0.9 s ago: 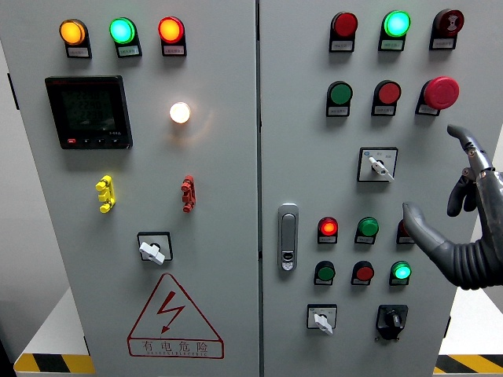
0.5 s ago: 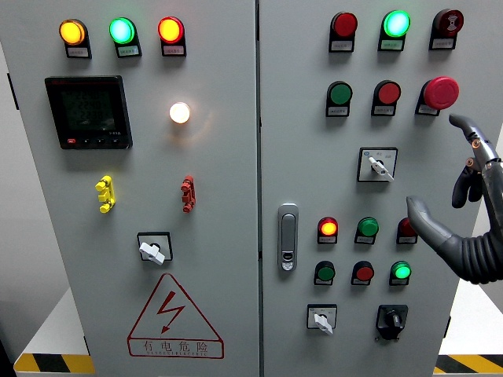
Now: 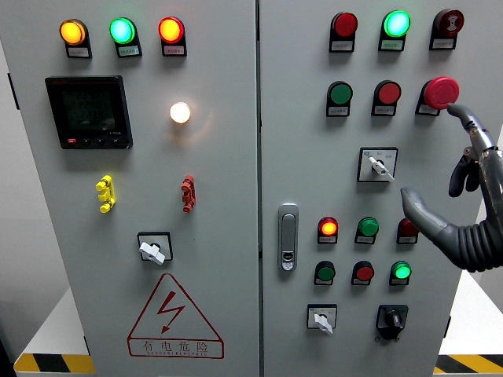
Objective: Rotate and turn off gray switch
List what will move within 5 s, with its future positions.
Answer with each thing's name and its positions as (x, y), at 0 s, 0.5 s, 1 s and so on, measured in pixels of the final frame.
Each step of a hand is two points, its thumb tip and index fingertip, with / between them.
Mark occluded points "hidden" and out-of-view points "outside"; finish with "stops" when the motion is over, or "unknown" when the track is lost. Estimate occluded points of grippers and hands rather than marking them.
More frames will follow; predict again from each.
gray robot hand: (406, 191)/(450, 108) (394, 193)/(440, 127) (392, 198)/(431, 161) (385, 197)/(422, 176) (373, 192)/(408, 176) (365, 188)/(399, 173) (356, 187)/(392, 171) (357, 183)/(389, 172) (363, 177)/(387, 173) (365, 173)/(387, 173) (366, 170)/(385, 172)

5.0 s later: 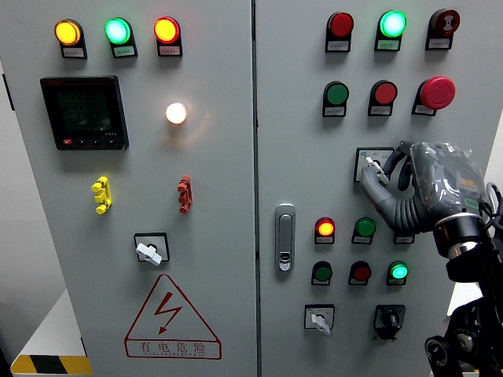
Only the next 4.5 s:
gray robot hand: (366, 170)/(385, 172) (371, 167)/(387, 173) (373, 167)/(387, 173) (373, 166)/(387, 173) (374, 165)/(389, 175) (380, 162)/(393, 174) (395, 162)/(401, 168) (419, 173)/(420, 165) (433, 186)/(442, 148) (442, 195)/(470, 129)

